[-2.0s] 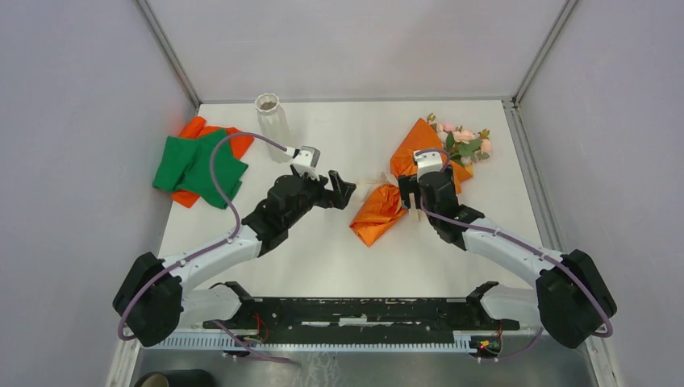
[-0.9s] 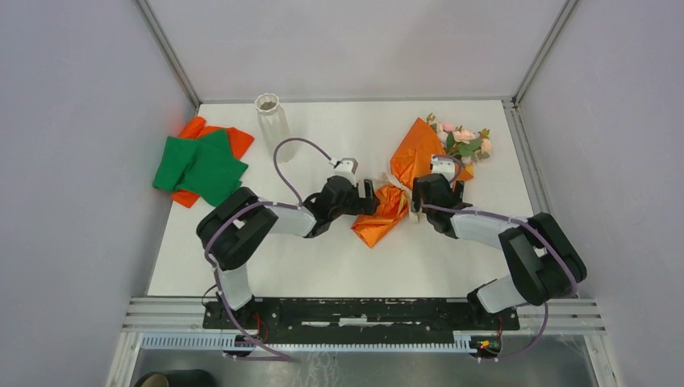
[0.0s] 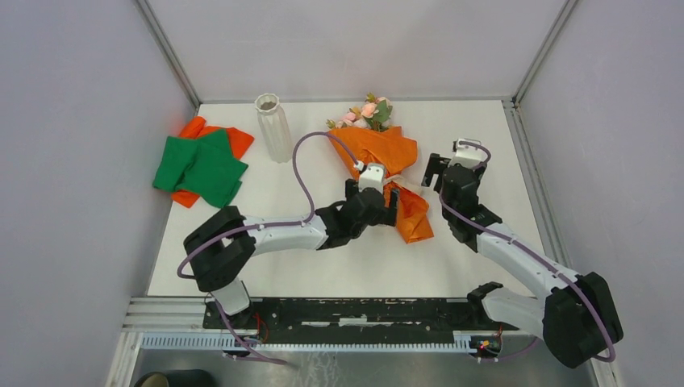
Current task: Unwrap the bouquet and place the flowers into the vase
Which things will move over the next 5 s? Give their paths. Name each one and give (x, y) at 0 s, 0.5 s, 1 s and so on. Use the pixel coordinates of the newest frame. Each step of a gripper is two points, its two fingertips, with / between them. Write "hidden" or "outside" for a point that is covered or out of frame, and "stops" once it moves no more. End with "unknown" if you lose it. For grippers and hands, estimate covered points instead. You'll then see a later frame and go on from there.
cream ribbon: (394, 189) (382, 199) (381, 197) (376, 193) (375, 190) (375, 189) (375, 189) (377, 189) stops
robot's left gripper: (367, 199)/(394, 205) (355, 171)/(381, 171) (363, 166)/(389, 166) (357, 159)/(383, 158) (322, 161)/(350, 158) (321, 168)/(348, 165) (320, 169)/(347, 167) (320, 170)/(347, 168) (321, 170)/(348, 168) (347, 178)/(368, 174) (363, 188)/(374, 175)
robot's right gripper: (433, 166)/(462, 171) (426, 199)/(452, 200) (405, 211)/(430, 209) (394, 204)/(418, 200) (407, 176)/(435, 168) (418, 195)/(443, 182) (420, 192)/(444, 180) (421, 183)/(437, 176) (435, 183)/(435, 183) stops

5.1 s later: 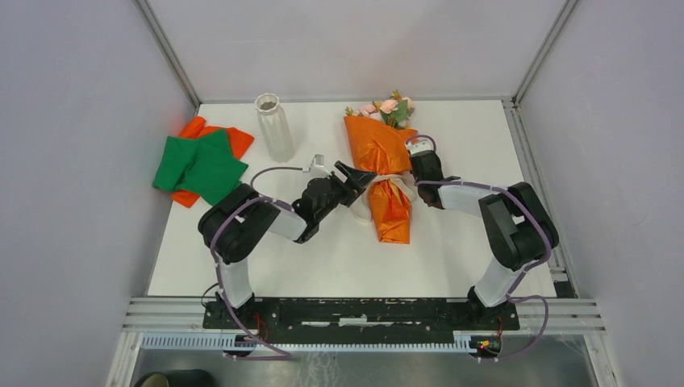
cream ribbon: (382, 188) (382, 188) (382, 188) (382, 188) (383, 185) (383, 184) (379, 177) (376, 173) (377, 173) (386, 176) (381, 179)
robot's left gripper: (366, 186)/(375, 173) (362, 178)/(371, 166) (362, 176)/(370, 164) (363, 184)/(372, 171) (372, 170)/(381, 158) (379, 169)/(379, 169) (345, 153)/(345, 153) (286, 148)/(286, 148) (254, 150)/(254, 150) (247, 152)/(247, 152) (259, 157)/(274, 145)
robot's right gripper: (435, 184)/(435, 184) (436, 185)/(436, 185) (436, 185)/(436, 185) (436, 185)/(436, 185) (435, 186)/(435, 186) (435, 186)/(435, 186) (444, 168)/(444, 168) (468, 143)/(468, 143) (509, 117)/(509, 117) (558, 113)/(558, 113) (481, 138)/(511, 141)

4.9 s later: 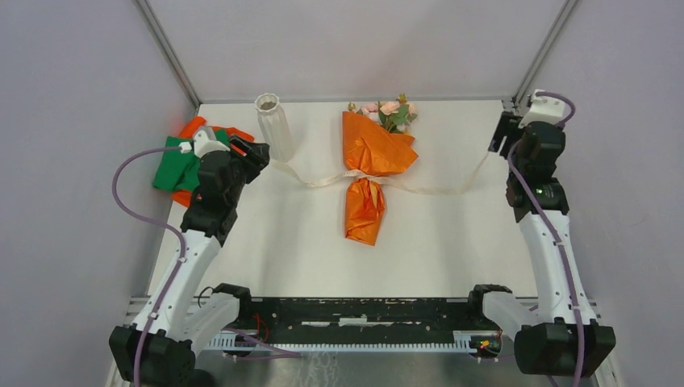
cream ribbon: (382, 180) (374, 179) (368, 178) (364, 178) (363, 178) (365, 176) (366, 176) (366, 176) (363, 174) (364, 180) (368, 185)
robot's left gripper: (253, 157)/(266, 145) (323, 170)/(341, 165) (338, 190)/(354, 188) (351, 204)/(361, 202) (351, 204)/(360, 203) (353, 205)/(360, 204) (355, 205)/(363, 204) (355, 207)/(362, 206) (356, 208)/(363, 207) (340, 192)/(348, 191) (328, 143)/(335, 140)
robot's right gripper: (500, 131)/(530, 136) (401, 164)/(419, 157) (373, 165)/(375, 163) (365, 178)/(369, 175) (365, 175)/(365, 175) (368, 169)/(368, 169) (369, 174)/(369, 174) (366, 177)/(366, 177) (365, 165)/(365, 165) (366, 182)/(366, 182) (363, 191)/(363, 191)

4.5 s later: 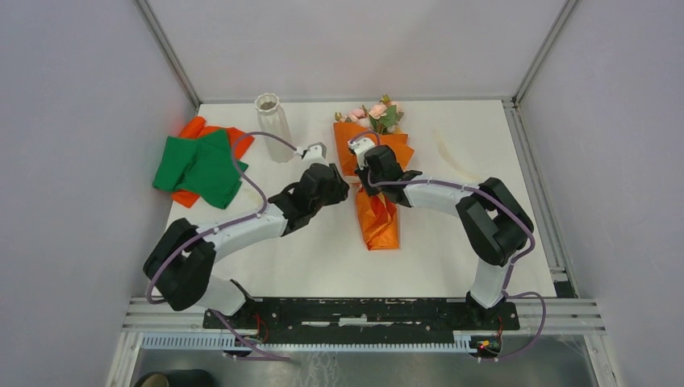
orange-wrapped flower bouquet: (375, 171) (374, 177) (373, 184) (372, 189) (374, 188) stops
cream ribbon: (364, 181) (368, 185) (371, 189) (372, 191) (373, 192) (374, 193) (375, 198) (375, 198) (375, 197) (377, 192) (384, 173)
robot's left gripper: (339, 186)/(346, 184) (329, 142)/(336, 138) (367, 137)/(372, 133) (375, 161)/(379, 157) stops
robot's right gripper: (365, 183)/(365, 183) (363, 192)/(363, 192) (359, 193)/(359, 193) (360, 196)/(360, 196) (365, 193)/(365, 193) (369, 195)/(369, 195) (367, 192)/(371, 189) (369, 200)/(374, 196) (371, 198)/(371, 198) (376, 183)/(376, 183) (404, 97)/(404, 97)

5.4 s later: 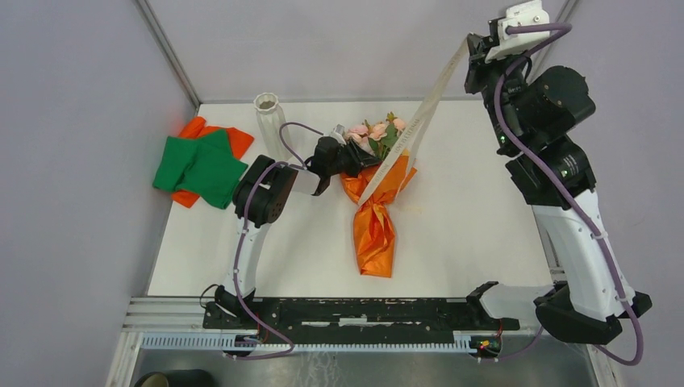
cream ribbon: (415, 132) (395, 195) (380, 211) (380, 210) (382, 209) (387, 209) (392, 211) (397, 212) (397, 210) (400, 205) (419, 183)
robot's right gripper: (473, 33)/(473, 33) (433, 154)/(433, 154) (385, 190)/(385, 190) (360, 203)/(371, 193) (362, 206)/(365, 203) (366, 196)/(366, 196) (382, 189)/(382, 189) (408, 209)/(412, 207) (399, 221)/(417, 212) (409, 209)/(409, 209) (466, 111)/(466, 111)

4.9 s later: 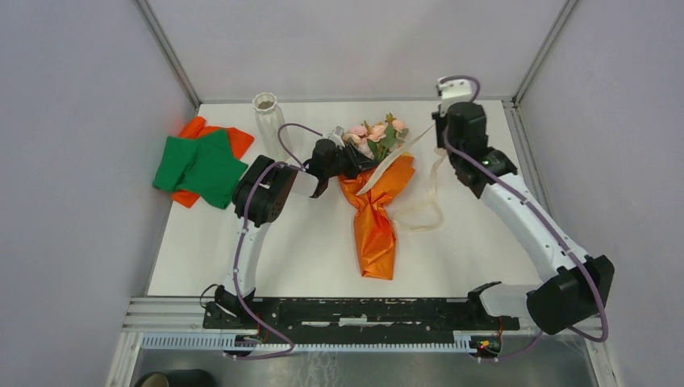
orange-wrapped flower bouquet: (376, 192) (376, 192) (373, 199) (372, 203) (374, 202) (376, 201) (385, 190) (395, 176) stops
cream ribbon: (414, 180) (454, 207) (457, 201) stops
robot's left gripper: (375, 166)/(377, 165) (375, 167)/(377, 165) (374, 170)/(379, 167) (371, 154)/(381, 151) (352, 129)/(363, 127) (354, 186)/(364, 185) (376, 180)/(386, 179) (385, 170)/(395, 170) (370, 162)/(381, 161) (374, 171)/(386, 173) (370, 174)/(382, 176)
robot's right gripper: (447, 124)/(447, 124) (479, 124)/(483, 124) (424, 167)/(450, 159) (411, 182)/(435, 173) (405, 186)/(428, 177) (394, 198)/(412, 191) (385, 192)/(401, 187) (397, 165)/(413, 162) (396, 153)/(413, 149) (364, 138)/(379, 131) (354, 152)/(368, 144)

